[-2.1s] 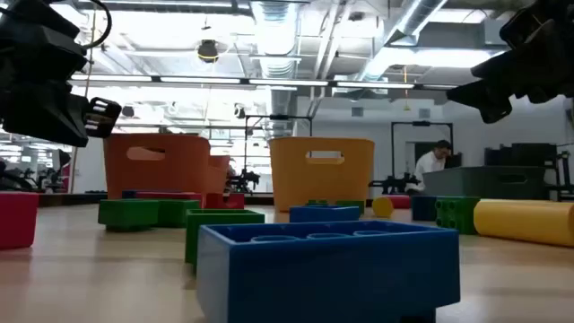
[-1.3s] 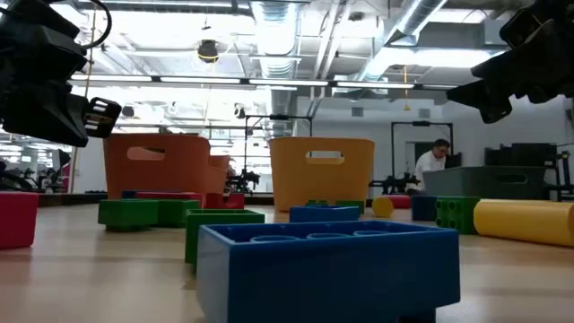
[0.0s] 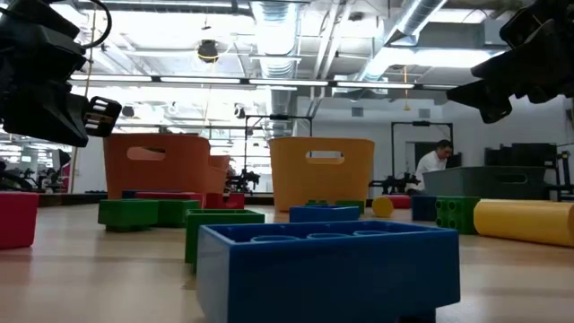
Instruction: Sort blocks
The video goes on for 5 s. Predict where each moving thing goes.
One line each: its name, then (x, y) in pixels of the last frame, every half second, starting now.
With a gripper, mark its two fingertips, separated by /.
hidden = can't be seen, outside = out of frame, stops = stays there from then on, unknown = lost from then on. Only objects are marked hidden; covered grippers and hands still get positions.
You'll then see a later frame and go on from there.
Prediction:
robot's left gripper: (82, 144)/(82, 144) (127, 122)/(127, 122) (146, 75)/(146, 75) (153, 48)/(153, 48) (156, 53)/(156, 53) (159, 56)/(159, 56) (165, 63)/(165, 63) (165, 51)/(165, 51) (166, 45)/(166, 45) (163, 45)/(162, 44) (180, 13)/(180, 12)
robot's right gripper: (470, 73)/(448, 95) (472, 81)/(449, 102) (474, 96)/(448, 105) outside/(447, 9) outside outside outside/(415, 7) (393, 34)/(401, 69) (366, 58)/(388, 91) (370, 31)/(383, 63) (350, 83)/(327, 103)

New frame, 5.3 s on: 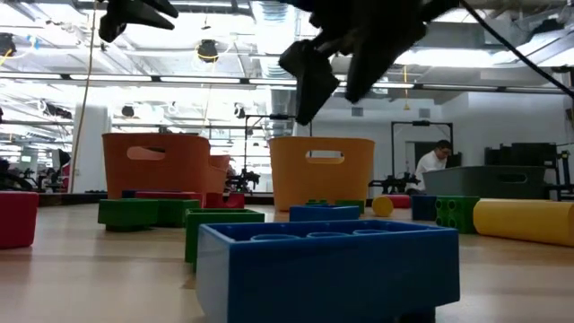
blue toy brick: (325, 220) (325, 220) (325, 220) (300, 189) (290, 82) hidden hidden hidden hidden hidden hidden
robot's left gripper: (176, 26)/(180, 16) (171, 24)/(175, 10) (167, 21)/(171, 6) (166, 20)/(170, 5) (168, 19)/(173, 3) (177, 19)/(182, 3) stops
robot's right gripper: (361, 97)/(310, 120) (354, 148)/(290, 156) (368, 241)/(306, 228) (330, 198)/(316, 199) (303, 79)/(303, 86) (319, 159)/(324, 162) (327, 175)/(334, 178) (347, 111)/(352, 120) (414, 124)/(415, 134) (439, 194)/(436, 191) (437, 211)/(434, 207)

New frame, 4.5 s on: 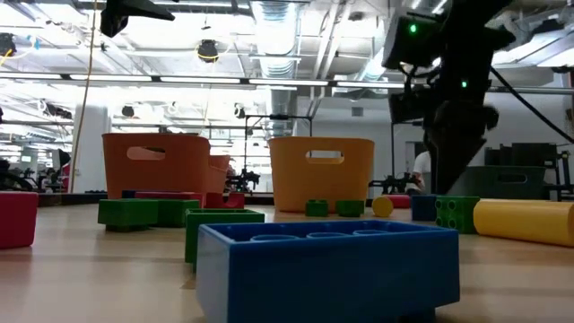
dark blue block: (430, 208) (430, 208) (392, 169) (354, 129) hidden hidden hidden hidden hidden hidden hidden
robot's left gripper: (177, 16)/(181, 0) (177, 16)/outside (175, 14)/outside (175, 13)/outside (174, 13)/outside (174, 15)/outside (174, 15)/outside (174, 15)/outside (174, 15)/outside outside (15, 40)/(3, 3)
robot's right gripper: (439, 194)/(436, 191) (437, 211)/(434, 207) (420, 160)/(421, 160) (361, 122)/(363, 122) (320, 154)/(321, 155) (322, 161)/(324, 162) (324, 171)/(326, 171) (325, 170)/(329, 172) (351, 118)/(358, 123) (401, 99)/(407, 107) (407, 80)/(414, 89)

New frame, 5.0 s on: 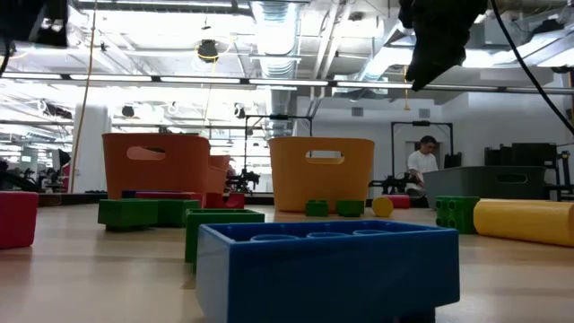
long blue toy brick: hidden hidden hidden hidden hidden hidden (68, 93) (218, 90) (295, 111) (311, 134) hidden
robot's left gripper: (15, 40)/(3, 3) outside outside outside outside outside (2, 133)/outside (222, 103)/(223, 99) (290, 120)/(293, 117) (299, 150)/(302, 148) (299, 138)/(308, 131)
robot's right gripper: (407, 80)/(414, 89) (399, 78)/(405, 87) (398, 78)/(404, 86) (398, 77)/(404, 86) (398, 77)/(404, 86) (398, 77)/(404, 86) (385, 69)/(391, 79) stops

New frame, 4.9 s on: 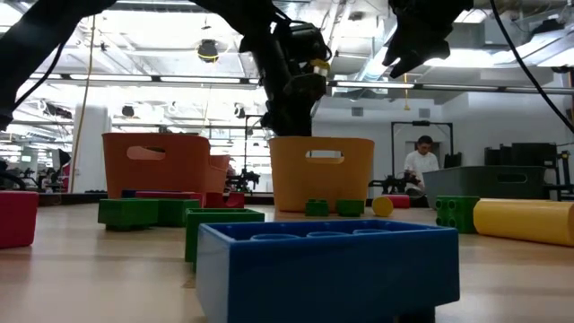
red block: (13, 220) (13, 220) (13, 220) (13, 220) (13, 220) (6, 220) (0, 220) (5, 210) (55, 152) (125, 94) hidden
robot's left gripper: (298, 149)/(307, 143) (275, 65)/(277, 54) (103, 33)/outside outside outside/(7, 164) outside outside (4, 237)/(8, 238) (80, 152)/(87, 148) (158, 106)/(171, 100) (175, 133)/(186, 129)
robot's right gripper: (383, 65)/(392, 76) (381, 63)/(389, 74) (380, 63)/(389, 73) (380, 68)/(388, 77) (380, 68)/(388, 77) (381, 67)/(388, 76) (380, 67)/(388, 76) (380, 67)/(388, 76) (380, 67)/(388, 76) (363, 53)/(371, 65) (350, 63)/(360, 75)

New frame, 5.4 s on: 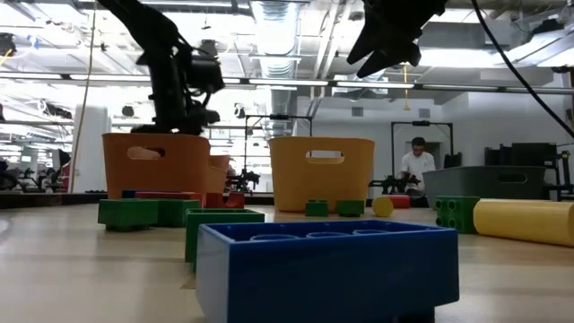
robot's left gripper: (176, 169)/(186, 168) (181, 183)/(193, 181) (224, 114)/(232, 108) (175, 87)/(172, 72) (160, 67)/(154, 41) (146, 131)/(118, 110) (82, 181)/(62, 146) (68, 193)/(90, 175) (89, 179)/(117, 164) (124, 139)/(154, 121) (136, 152)/(155, 146)
robot's right gripper: (349, 63)/(359, 76) (349, 59)/(360, 73) (352, 63)/(362, 76) (352, 62)/(362, 75) (371, 53)/(374, 70) (372, 53)/(375, 71) (372, 54)/(376, 71) (362, 56)/(368, 72) stops

